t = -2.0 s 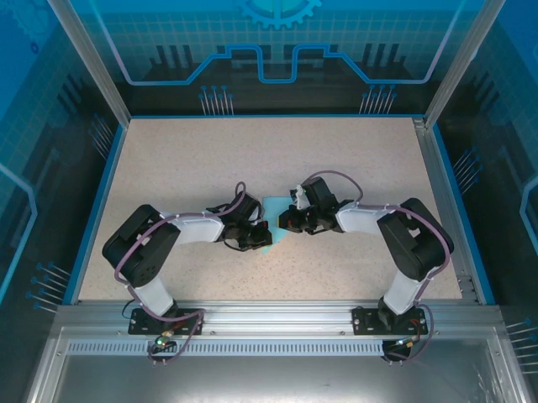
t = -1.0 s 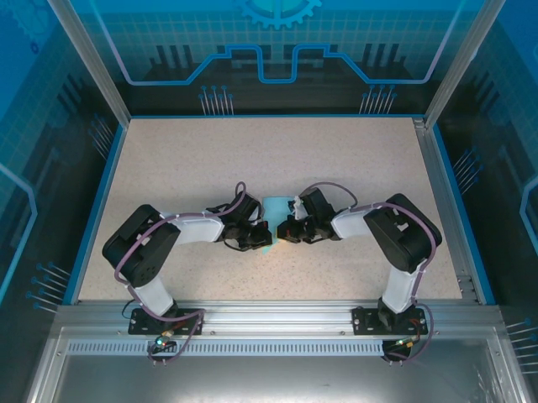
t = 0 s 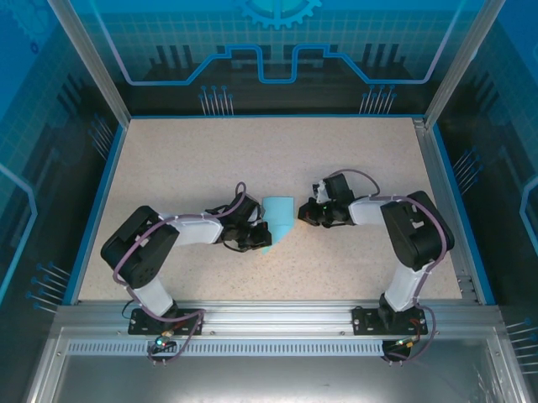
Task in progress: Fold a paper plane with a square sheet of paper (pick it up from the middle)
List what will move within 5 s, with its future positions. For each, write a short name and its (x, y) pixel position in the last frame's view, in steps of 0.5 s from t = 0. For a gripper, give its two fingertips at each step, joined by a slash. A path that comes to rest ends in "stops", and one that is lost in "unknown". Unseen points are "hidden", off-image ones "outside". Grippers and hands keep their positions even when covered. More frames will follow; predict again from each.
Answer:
robot's left gripper: (269, 244)/(269, 244) (266, 241)/(269, 240) (268, 231)/(272, 230) (264, 232)/(268, 231) (263, 231)/(267, 231) (260, 230)/(267, 229) (255, 230)/(266, 228) (262, 236)/(277, 237) (263, 235)/(280, 239) (261, 238)/(278, 242) (263, 240)/(275, 243)
robot's right gripper: (298, 217)/(298, 217) (296, 217)/(297, 218) (296, 222)/(300, 224) (289, 223)/(294, 227) (284, 221)/(289, 224) (283, 221)/(289, 224) (282, 217)/(288, 220) (282, 217)/(288, 220) (282, 217)/(287, 220) (281, 216)/(285, 219) (280, 214)/(284, 216)

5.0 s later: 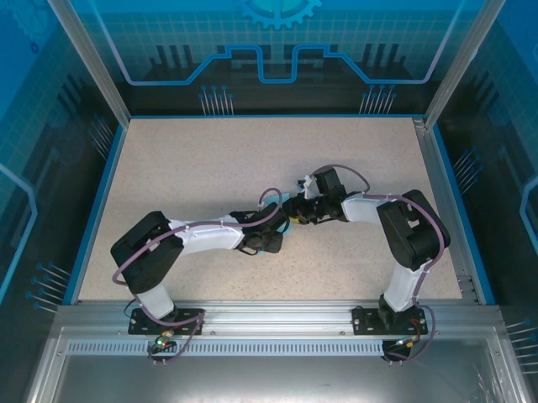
robot's right gripper: (280, 214)/(284, 216) (279, 214)/(284, 216) (279, 213)/(283, 215) (278, 211)/(282, 213) (278, 211)/(282, 213) (278, 211)/(282, 213) (278, 210)/(282, 212) (278, 211)/(283, 213) (295, 200)/(304, 204) (298, 208)/(306, 212) (291, 214)/(295, 216)

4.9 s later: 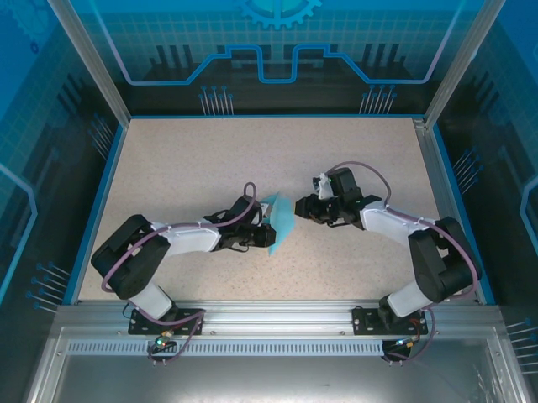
robot's left gripper: (271, 237)/(274, 238) (268, 239)/(271, 239) (262, 238)/(264, 239) (260, 237)/(264, 239) (263, 236)/(272, 240) (264, 235)/(273, 239) (255, 233)/(268, 235) (261, 236)/(274, 239) stops
robot's right gripper: (294, 211)/(300, 214) (284, 214)/(291, 217) (278, 202)/(289, 208) (286, 211)/(297, 218) (284, 212)/(296, 220) (281, 208)/(290, 216) (280, 207)/(285, 212) stops

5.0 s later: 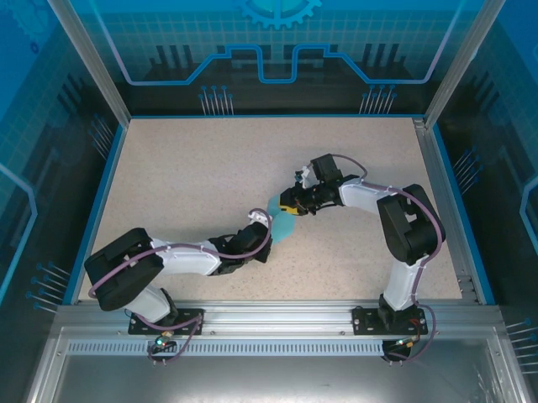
robot's right gripper: (278, 206)/(282, 209) (288, 201)/(297, 207) (290, 212)/(295, 215) (280, 217)/(283, 219) (278, 219)/(281, 220) (273, 215)/(276, 216) (271, 214)/(274, 216) (271, 214)/(274, 216) (269, 215)/(272, 217) (264, 208)/(267, 210) (265, 212)/(268, 214)

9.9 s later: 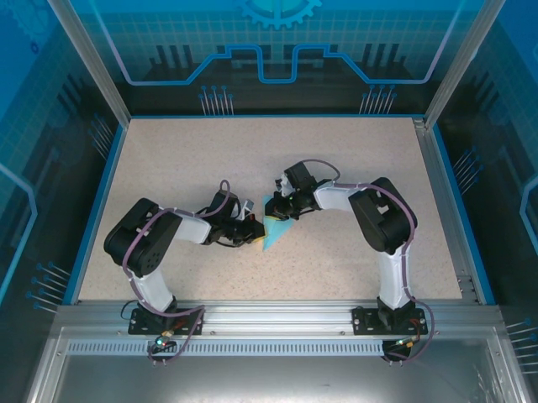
robot's left gripper: (266, 235)/(266, 235) (266, 235)/(266, 235) (265, 235)/(267, 234) (265, 238)/(265, 238) (263, 243)/(265, 241) (264, 243)/(264, 243) (262, 246)/(264, 245) (263, 248)/(263, 247) (261, 235)/(263, 234) (271, 228)/(273, 227) (269, 237)/(270, 236)

